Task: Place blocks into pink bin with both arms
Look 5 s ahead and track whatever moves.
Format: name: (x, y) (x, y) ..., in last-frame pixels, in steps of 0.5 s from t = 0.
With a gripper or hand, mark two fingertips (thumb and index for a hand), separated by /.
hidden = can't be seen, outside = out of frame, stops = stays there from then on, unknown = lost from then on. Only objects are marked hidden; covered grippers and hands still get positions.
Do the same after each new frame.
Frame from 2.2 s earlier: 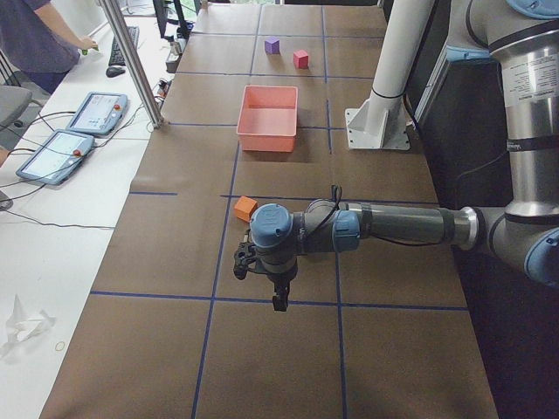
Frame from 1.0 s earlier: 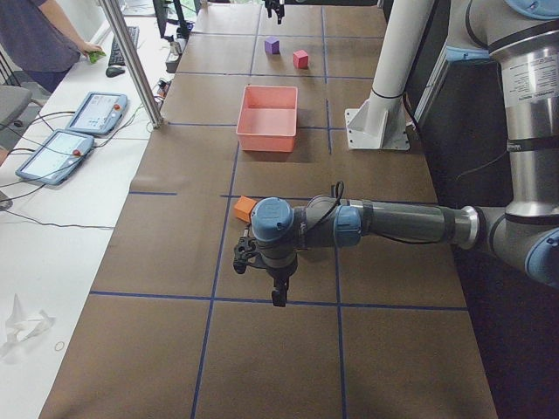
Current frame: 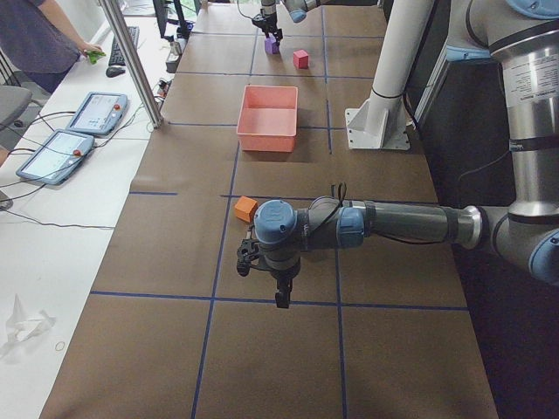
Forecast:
purple block: (272, 45) (266, 47) (260, 48) (262, 70) (264, 93) (266, 116) stops
human hand: (100, 48)/(101, 52) (100, 48)/(101, 52) (100, 48)/(101, 52) (100, 48)/(101, 52) (100, 48)/(101, 52) (100, 48)/(101, 52) (100, 48)/(101, 52) (95, 42)/(98, 48) (91, 33)/(93, 40) (88, 23)/(87, 30) (85, 14)/(82, 21)
robot's left gripper: (287, 302)/(291, 271) (287, 302)/(291, 270) (287, 302)/(291, 270) (285, 300)/(290, 269) (275, 286)/(283, 256) (241, 253)/(255, 227) (240, 232)/(257, 211) (244, 218)/(258, 198) (247, 215)/(258, 197) (244, 218)/(255, 200) (246, 218)/(256, 201)
robot's right gripper: (281, 46)/(271, 41) (278, 49)/(272, 46) (266, 52)/(261, 48) (265, 63)/(264, 58) (273, 89)/(276, 82) (272, 94)/(277, 83) (263, 77)/(265, 67) (259, 54)/(258, 45) (263, 42)/(259, 34) stops

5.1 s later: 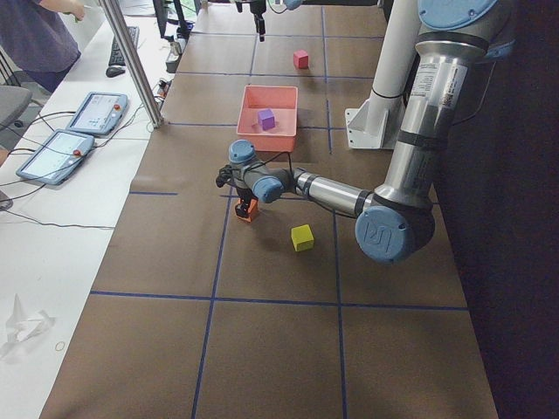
red block: (300, 59) (300, 59) (300, 59) (300, 59) hidden hidden hidden hidden hidden hidden (287, 81)
orange block: (245, 209) (250, 178) (254, 147) (258, 116) (273, 123) (280, 127) (280, 127) (280, 127) (280, 127) hidden hidden
human hand: (84, 11)/(80, 19) (74, 8)/(70, 15) (65, 5)/(60, 10) (55, 1)/(51, 6) (54, 1)/(49, 5) (55, 1)/(49, 6) (55, 2)/(50, 7) (54, 1)/(49, 6) (53, 1)/(49, 5) outside outside
robot's left gripper: (246, 218)/(256, 202) (241, 205)/(249, 194) (238, 170)/(245, 159) (261, 126)/(263, 114) (282, 119)/(283, 102) (284, 119)/(285, 103) (284, 120)/(285, 104) (284, 121)/(285, 105) (279, 124)/(283, 108) (267, 149)/(277, 134) (259, 183)/(275, 168)
robot's right gripper: (264, 42)/(261, 33) (268, 39)/(264, 30) (280, 30)/(274, 23) (289, 29)/(282, 22) (296, 40)/(288, 33) (302, 55)/(296, 47) (306, 62)/(300, 54) (308, 64)/(302, 57) (306, 64)/(302, 59) (295, 71)/(294, 65) (292, 78)/(293, 71)

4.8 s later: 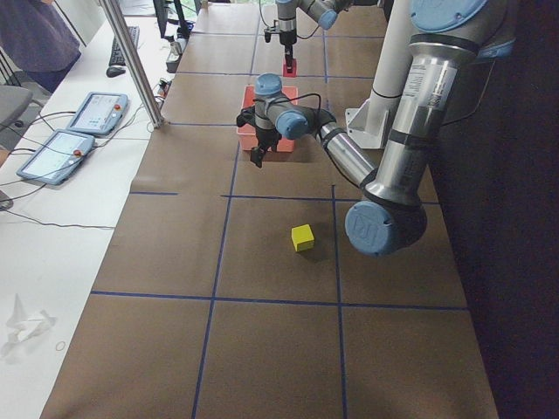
red block: (289, 68) (284, 97) (284, 107) stops
yellow block: (302, 237) (302, 237) (302, 237) (302, 237) (302, 237) (302, 237) (299, 228) (294, 211) (289, 194) (278, 173) (266, 151)
robot's left gripper: (260, 168)/(274, 153) (265, 199)/(282, 184) (282, 229)/(291, 208) (295, 241)/(293, 219) (304, 243)/(301, 220) (305, 248)/(302, 227) (305, 253)/(302, 232) (303, 243)/(302, 228) (293, 209)/(293, 195) (274, 164)/(275, 151) (273, 126)/(273, 114)
robot's right gripper: (292, 74)/(292, 68) (292, 86)/(294, 78) (293, 89)/(295, 78) (293, 87)/(295, 76) (294, 86)/(296, 75) (294, 86)/(296, 74) (294, 85)/(295, 74) (294, 85)/(295, 73) (293, 81)/(294, 71) (287, 72)/(285, 61) (280, 58)/(276, 47)

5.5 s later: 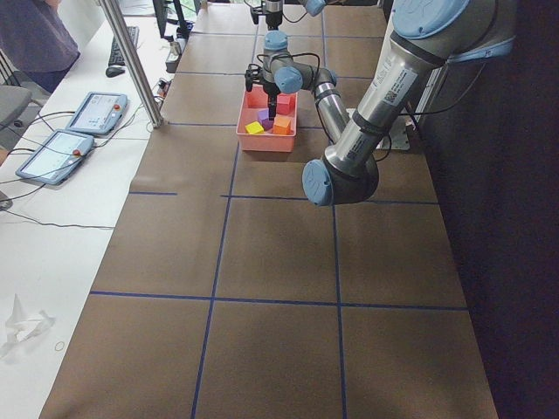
human hand: (60, 3)/(56, 9) (58, 2)/(53, 7) (57, 1)/(52, 6) (60, 2)/(56, 7) (61, 1)/(56, 6) (61, 1)/(56, 5) (66, 1)/(61, 6) stops
robot's left gripper: (272, 121)/(272, 105) (264, 134)/(270, 118) (242, 171)/(255, 153) (237, 235)/(251, 211) (256, 295)/(264, 264) (262, 306)/(270, 274) (267, 309)/(274, 276) stops
robot's right gripper: (278, 53)/(274, 43) (278, 41)/(273, 31) (286, 13)/(279, 5) outside stops

